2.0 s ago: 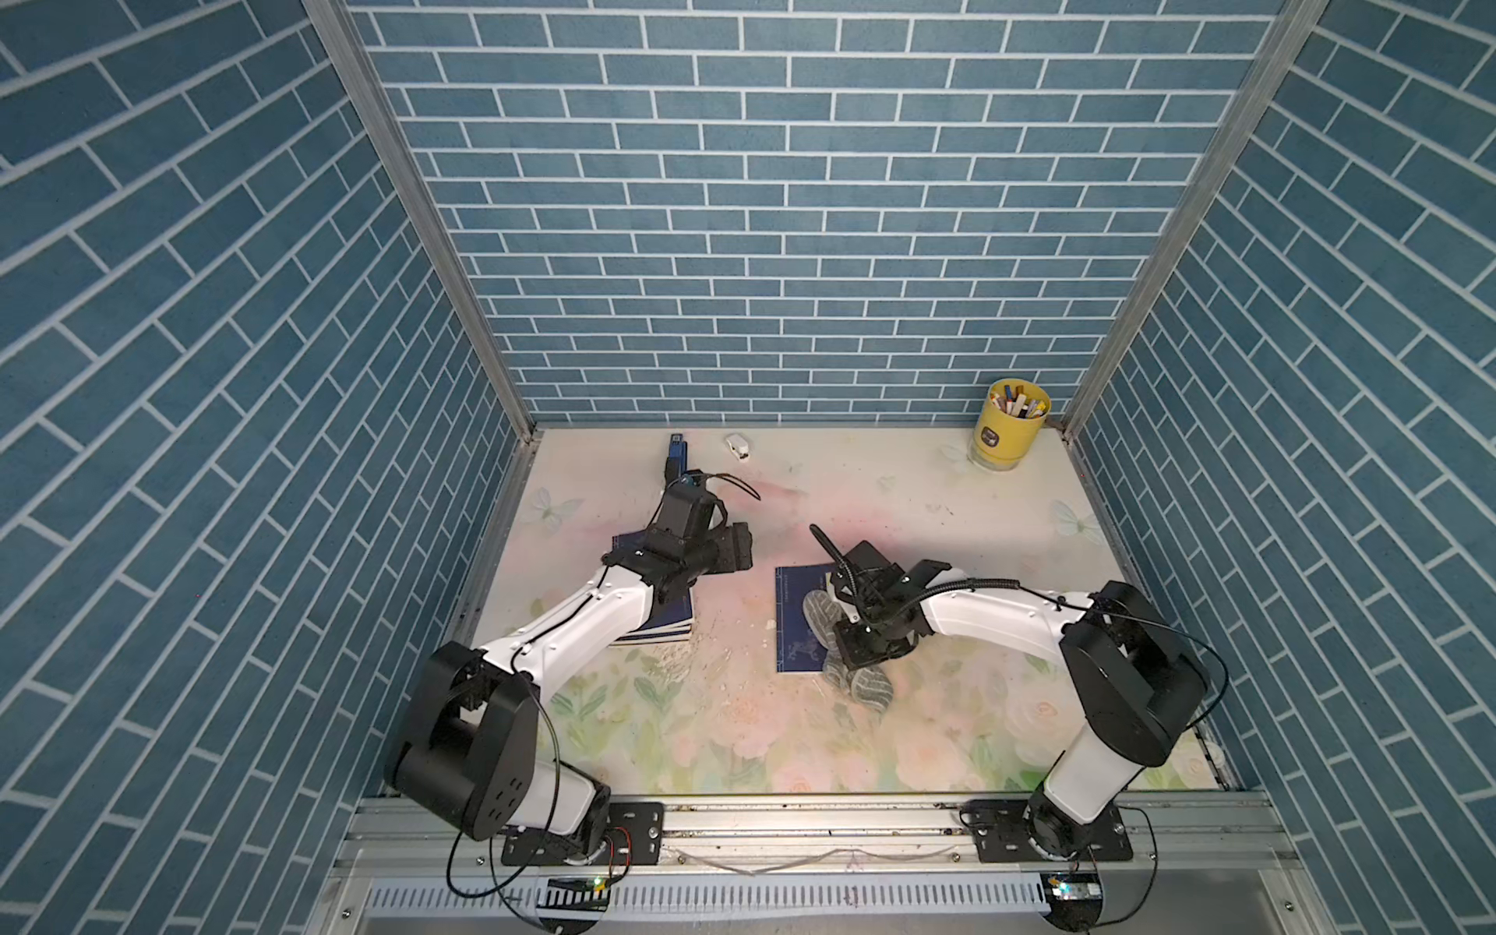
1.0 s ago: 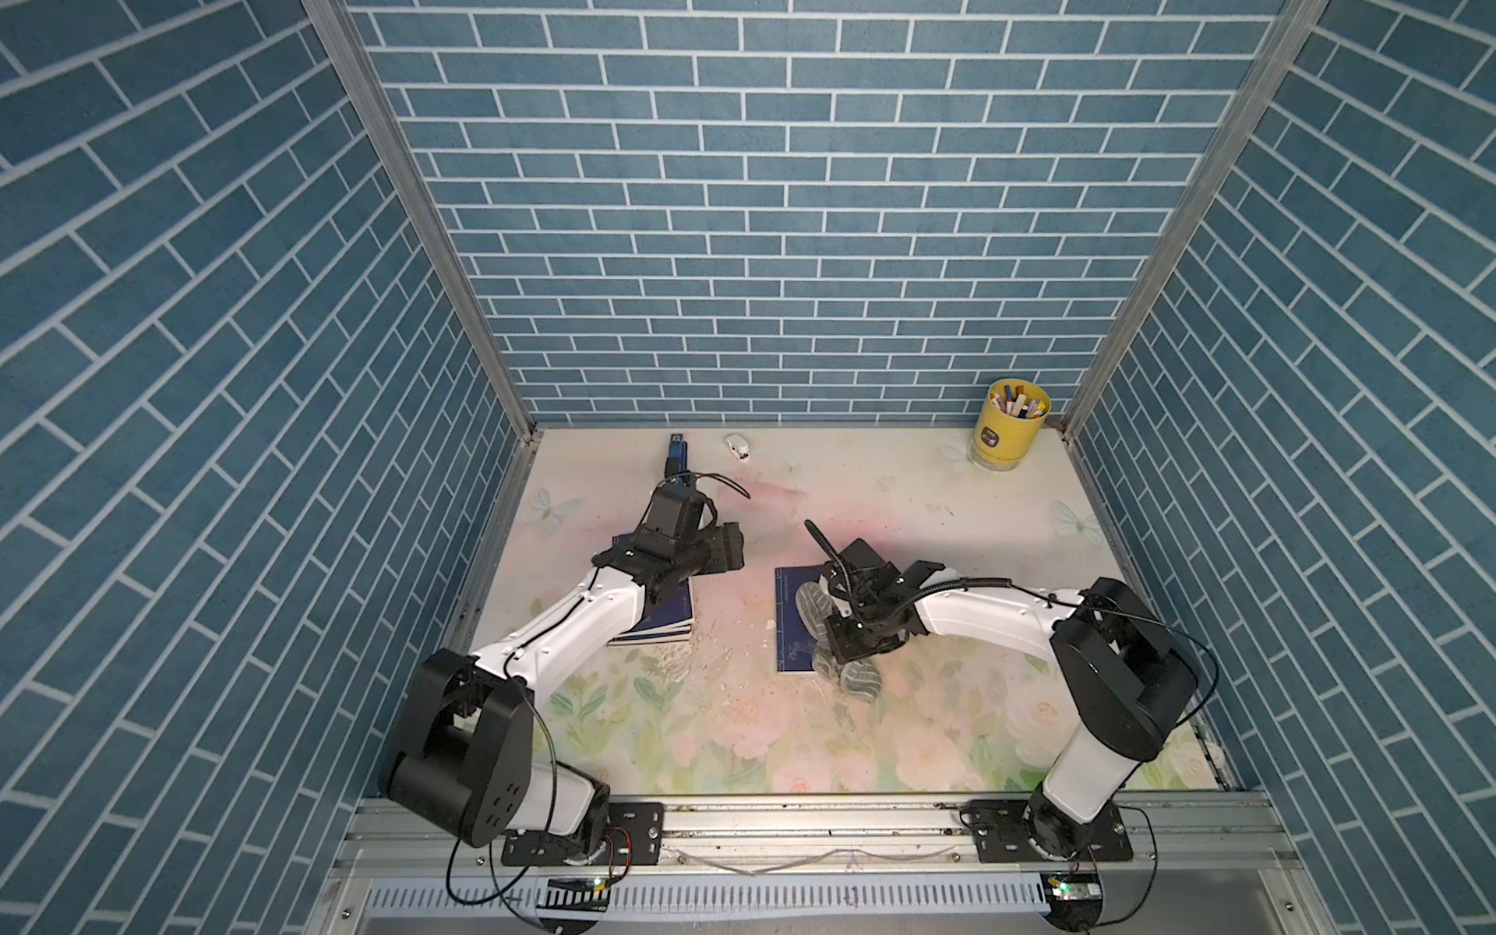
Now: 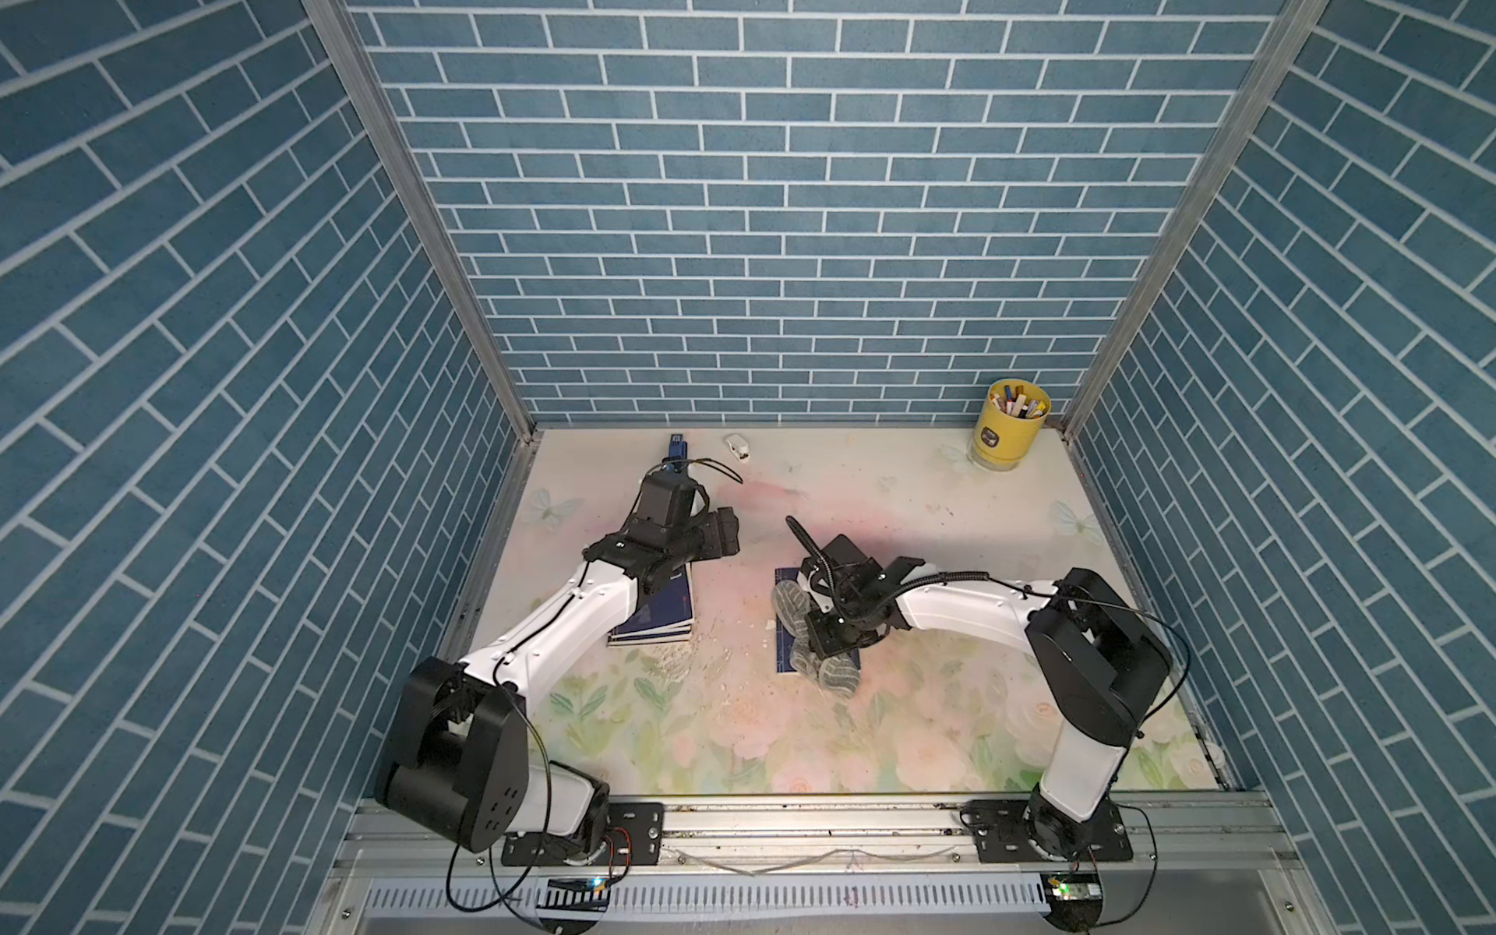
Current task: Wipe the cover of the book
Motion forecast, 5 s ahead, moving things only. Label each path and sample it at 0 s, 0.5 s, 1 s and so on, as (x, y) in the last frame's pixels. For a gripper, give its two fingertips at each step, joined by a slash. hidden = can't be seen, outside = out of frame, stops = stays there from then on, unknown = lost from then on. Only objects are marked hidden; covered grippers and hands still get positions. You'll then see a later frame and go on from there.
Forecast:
grey striped cloth: (813, 636) (794, 583) (791, 617) (785, 596) (789, 612) (799, 604) (816, 630) (836, 621) (866, 605) (903, 584) (940, 563)
robot's left gripper: (686, 529)/(736, 522) (671, 526)/(723, 518) (669, 530)/(720, 521) (664, 525)/(718, 514) (666, 528)/(720, 517) (665, 529)/(719, 517) (665, 534)/(719, 523) (676, 533)/(727, 523) (676, 548)/(727, 536) (700, 557)/(750, 549) (742, 583)/(788, 579)
robot's right gripper: (814, 647)/(816, 646) (787, 585)/(789, 585) (785, 629)/(787, 629) (783, 614)/(785, 614) (782, 604)/(784, 603) (804, 646)/(806, 645) (805, 579)/(807, 579) (845, 654)/(847, 654) (840, 562)/(843, 562) (919, 552)/(943, 557) (872, 579)/(903, 577)

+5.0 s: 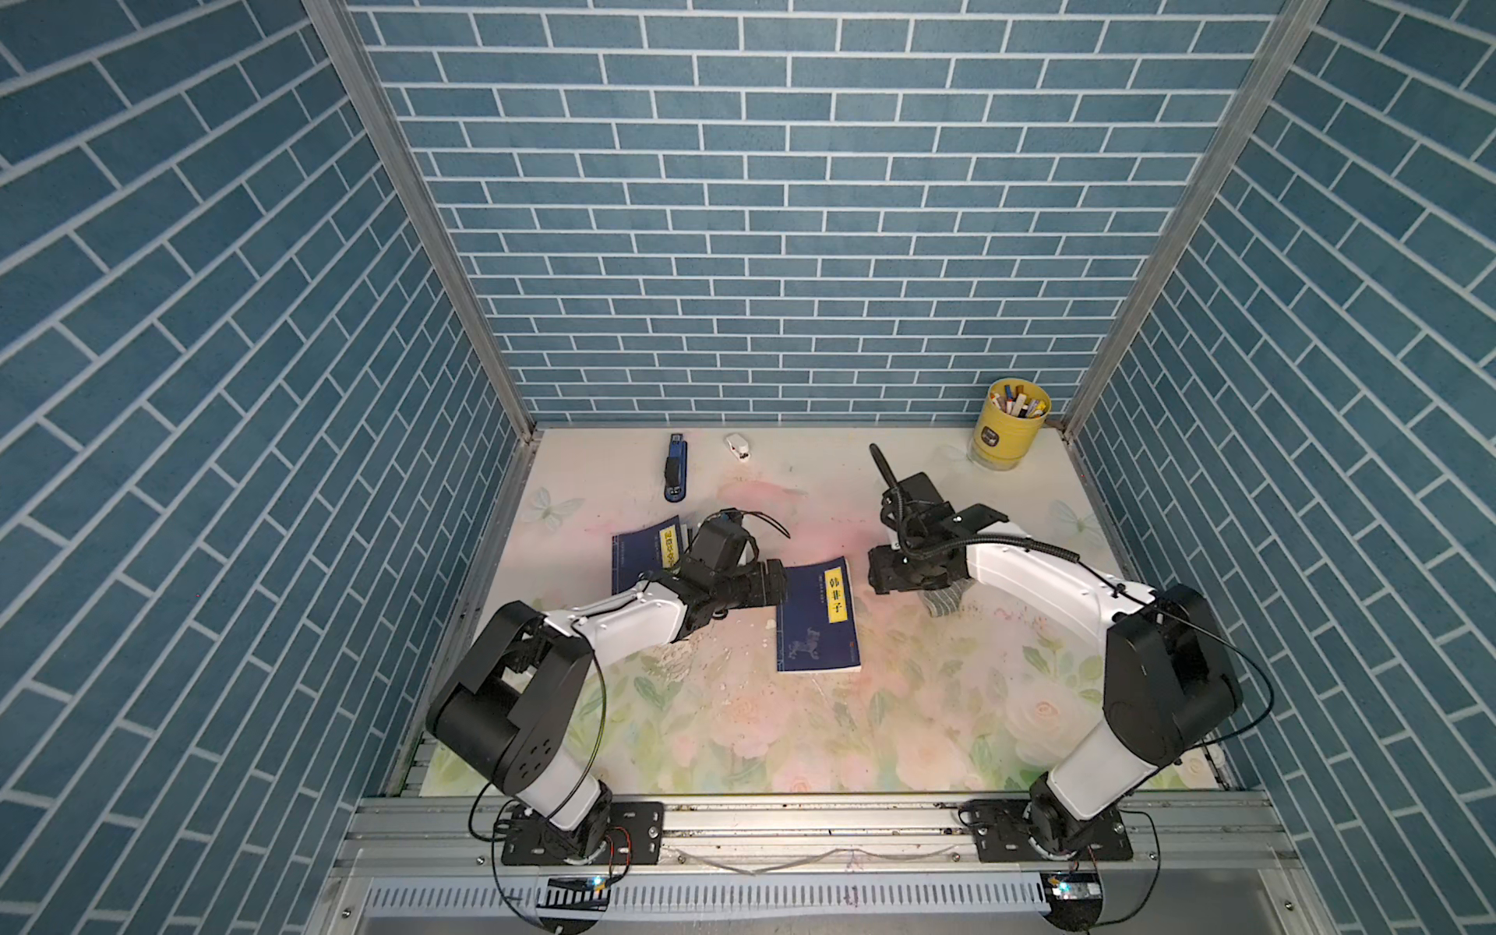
blue book with yellow label: (816, 617) (816, 617) (817, 617) (818, 615) (795, 596) (736, 554) (689, 535) (659, 550) (645, 562) (647, 569) (654, 573)
robot's left gripper: (742, 583)/(788, 579) (752, 620)/(796, 615) (779, 625)/(812, 619) (784, 625)/(805, 619) (799, 615)/(804, 613) (752, 561)/(756, 560) (657, 540)/(662, 538) (632, 554)/(636, 552) (625, 570)/(629, 568) (626, 577)/(631, 575) (632, 584)/(637, 583)
robot's right gripper: (872, 579)/(903, 577) (851, 627)/(868, 626) (845, 629)/(855, 629) (844, 629)/(853, 629) (837, 623)/(846, 624) (829, 593)/(854, 592) (851, 575)/(880, 573) stops

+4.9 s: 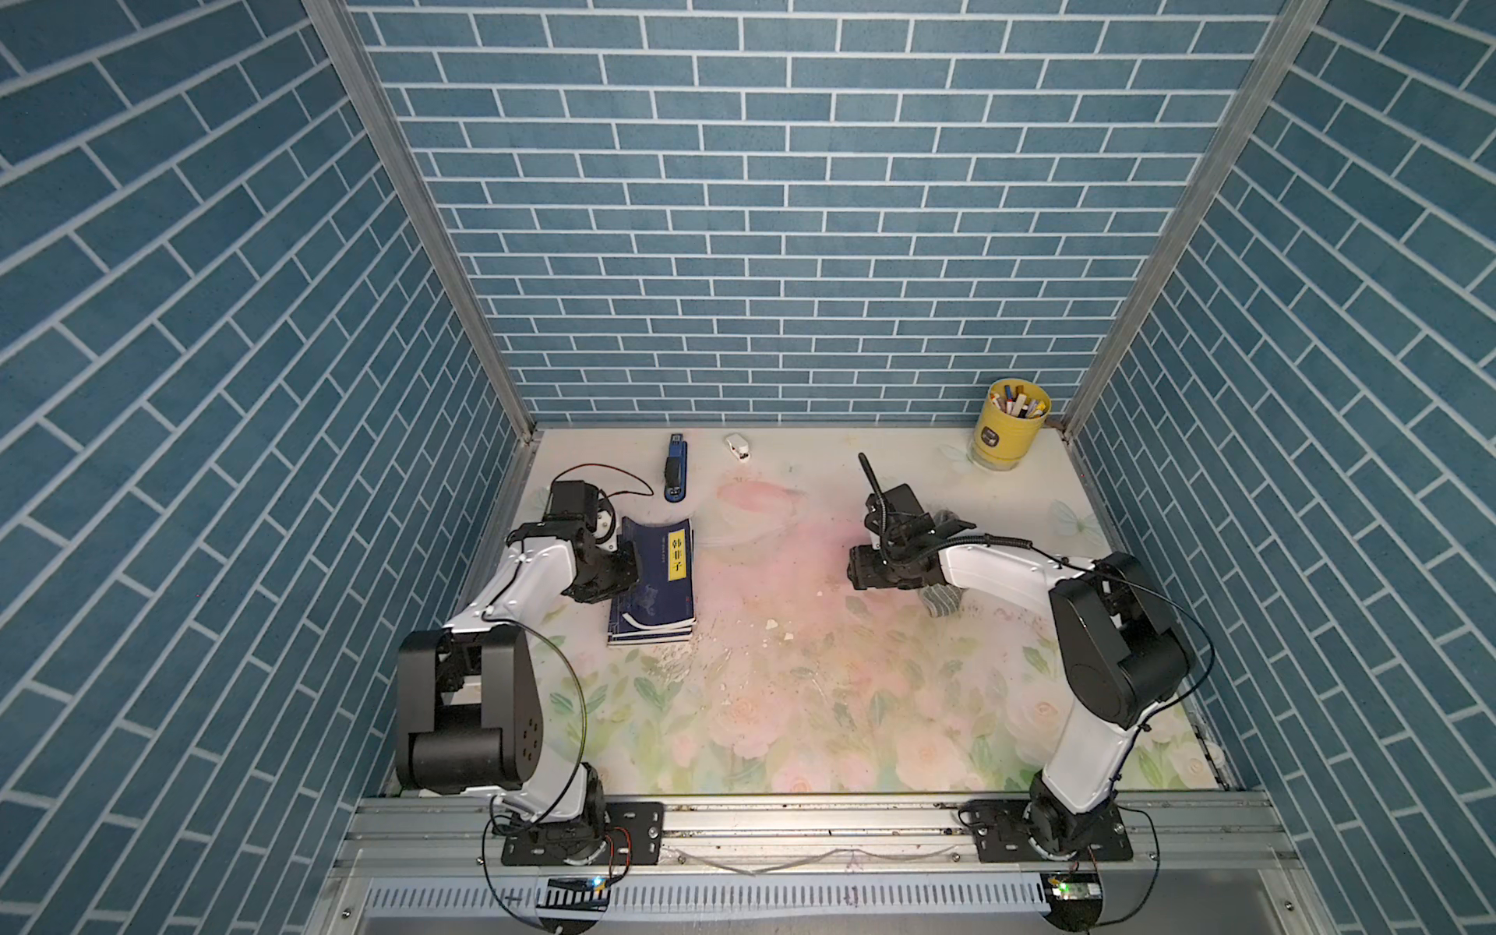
robot's left gripper: (633, 584)/(637, 582) (618, 588)/(635, 583) (607, 587)/(634, 580) (598, 572)/(635, 562) (567, 514)/(614, 497) (549, 532)/(603, 514) (549, 525)/(607, 512) (547, 529)/(607, 516) (554, 529)/(614, 516) (571, 542)/(630, 533) (569, 547)/(628, 538)
robot's right gripper: (849, 573)/(878, 572) (850, 574)/(879, 572) (850, 574)/(879, 572) (851, 574)/(881, 572) (883, 531)/(923, 528) (932, 517)/(986, 521) (997, 542)/(1053, 555) stops

